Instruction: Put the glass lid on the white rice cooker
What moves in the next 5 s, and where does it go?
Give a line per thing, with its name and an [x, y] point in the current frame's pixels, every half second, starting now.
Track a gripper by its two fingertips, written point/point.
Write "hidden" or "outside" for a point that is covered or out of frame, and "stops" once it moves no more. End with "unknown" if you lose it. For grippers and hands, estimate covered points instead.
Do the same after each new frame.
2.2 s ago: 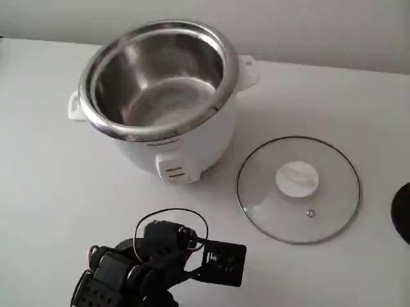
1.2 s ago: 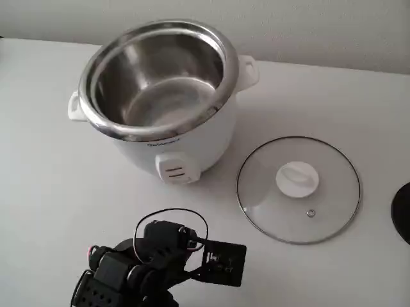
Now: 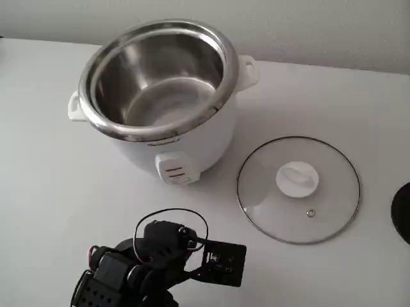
glass lid with white handle: [299, 189] [299, 189] [299, 189] [299, 189] [299, 189] [296, 193] [286, 182] [268, 142] [250, 101] [213, 74] [148, 67]
gripper: [195, 241]/[195, 241] [203, 234]/[203, 233] [249, 201]/[251, 183] [288, 181]/[294, 164] [306, 165]/[313, 148] [308, 167]/[308, 167] [305, 150]/[305, 150] [327, 95]/[327, 95] [302, 43]/[302, 43] [191, 13]/[191, 13] [127, 14]/[127, 14]

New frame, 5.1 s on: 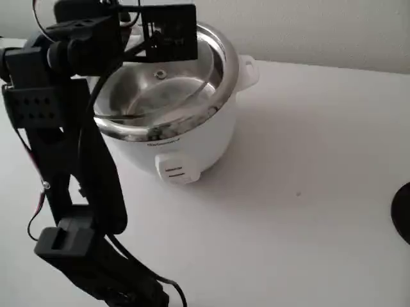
glass lid with white handle: [135, 66] [145, 74] [171, 77] [152, 114] [150, 94] [148, 73] [153, 69] [157, 73] stops
gripper: [124, 14]/[124, 14] [135, 26]/[135, 26] [159, 35]/[159, 35] [142, 67]/[142, 66] [115, 29]/[115, 29] [127, 15]/[127, 15] [151, 25]/[151, 24] [153, 47]/[150, 1] [145, 81]/[145, 36] [132, 117]/[132, 87] [145, 110]/[144, 84]

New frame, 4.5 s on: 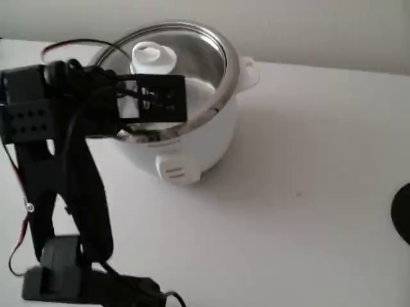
gripper: [132, 117]/[132, 87] [145, 110]/[144, 84] [147, 151]/[147, 150] [176, 201]/[176, 201] [190, 233]/[190, 233] [192, 242]/[192, 242] stops

